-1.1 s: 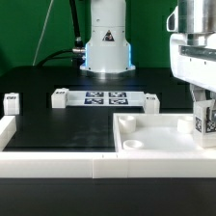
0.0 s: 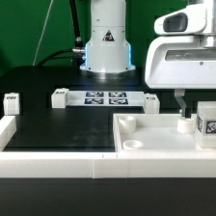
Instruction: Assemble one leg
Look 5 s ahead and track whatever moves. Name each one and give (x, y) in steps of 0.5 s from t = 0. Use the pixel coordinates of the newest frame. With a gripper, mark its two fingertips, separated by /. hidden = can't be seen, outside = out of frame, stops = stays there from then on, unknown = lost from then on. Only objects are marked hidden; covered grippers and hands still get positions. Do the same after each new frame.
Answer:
white table leg with marker tags: (209, 124) (210, 124) (210, 124) (208, 125) (207, 125) (208, 125) (208, 125) (208, 125) (206, 125) stops
gripper: (192, 117)/outside (191, 117)/outside (203, 116)/outside (199, 116)/outside (199, 114)/(213, 118) (201, 114)/(212, 118) (191, 112)/outside (185, 115)/outside (184, 116)/outside (195, 116)/(214, 117) (200, 114)/outside

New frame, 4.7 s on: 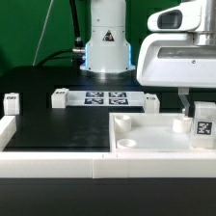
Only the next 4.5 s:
white table leg with marker tags: (204, 125) (207, 124) (204, 124) (202, 124) (201, 124) (201, 124) (200, 124) (196, 124) (187, 124) (174, 123)
white square tabletop: (159, 137) (163, 137) (161, 136) (160, 136) (159, 135) (159, 135) (158, 135) (157, 134) (152, 133) (146, 131)
gripper: (195, 116)/(214, 117) (201, 114)/outside (203, 113)/(213, 117) (200, 114)/(205, 118) (191, 112)/outside (182, 114)/outside (177, 115)/outside (188, 115)/(209, 115) (176, 114)/(196, 116) (164, 113)/(182, 116)

